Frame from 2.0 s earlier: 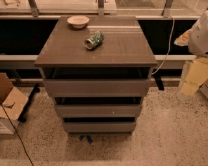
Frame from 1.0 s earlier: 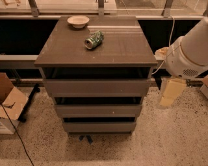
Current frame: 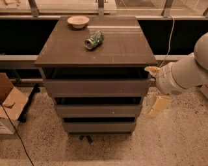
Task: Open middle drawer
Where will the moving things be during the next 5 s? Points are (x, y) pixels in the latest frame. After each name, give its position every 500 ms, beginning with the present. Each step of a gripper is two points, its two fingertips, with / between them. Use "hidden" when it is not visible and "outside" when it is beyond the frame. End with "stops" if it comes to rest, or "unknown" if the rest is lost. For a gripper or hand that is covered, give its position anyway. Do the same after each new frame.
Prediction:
robot gripper: (145, 69)/(150, 116) (142, 72)/(146, 116) (139, 77)/(143, 119) (138, 84)/(141, 124) (137, 91)/(138, 129) (137, 99)/(136, 134) (135, 104)/(133, 135) (133, 104)/(131, 134) (128, 102)/(124, 133) (123, 101)/(119, 130) (121, 100)/(117, 125)

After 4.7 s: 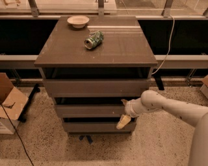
grey drawer: (98, 109) (98, 109) (98, 109) (98, 109) (98, 111) (98, 112) (98, 112) (98, 113) (98, 113) (98, 114) (98, 116)
robot gripper: (121, 100)/(118, 128) (121, 101)/(117, 124) (120, 101)/(116, 119) (120, 102)/(116, 116) (119, 106)/(117, 114) (119, 108)/(117, 125) (121, 107)/(116, 134) (121, 108)/(115, 132) (121, 109)/(115, 131) (118, 114)/(116, 125) (118, 118)/(117, 126)

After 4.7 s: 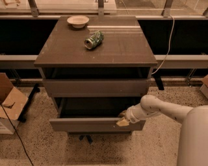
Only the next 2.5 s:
grey drawer: (98, 115) (98, 116) (98, 118) (98, 121) (98, 124) (98, 126)
robot gripper: (118, 116)/(117, 124) (118, 119)/(117, 127) (118, 121)/(116, 132) (119, 123)/(116, 139) (122, 126)/(118, 147) (124, 127)/(119, 152)

